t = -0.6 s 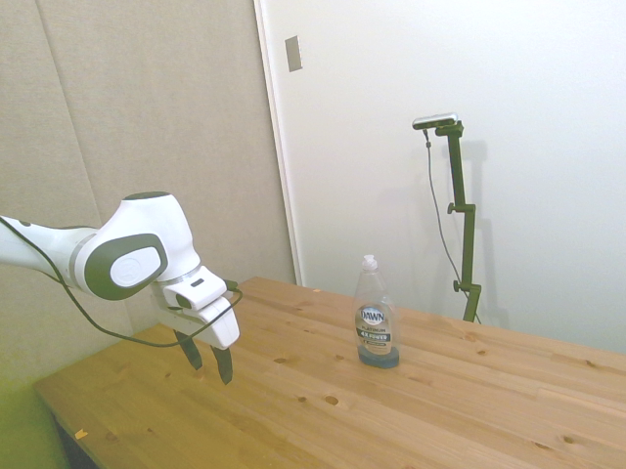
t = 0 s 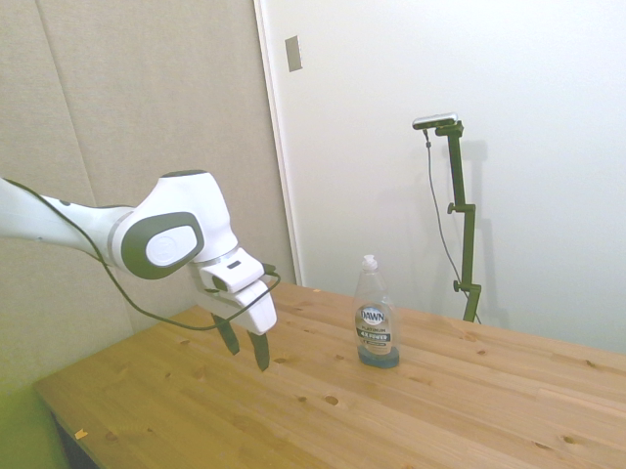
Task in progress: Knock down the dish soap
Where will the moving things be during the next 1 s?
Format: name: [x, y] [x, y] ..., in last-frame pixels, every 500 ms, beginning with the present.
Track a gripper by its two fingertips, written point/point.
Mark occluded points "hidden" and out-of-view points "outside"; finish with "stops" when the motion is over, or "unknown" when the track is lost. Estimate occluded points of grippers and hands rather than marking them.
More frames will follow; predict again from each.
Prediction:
gripper: [264, 362]/[238, 348] [317, 330]/[298, 320] [347, 320]/[338, 316]

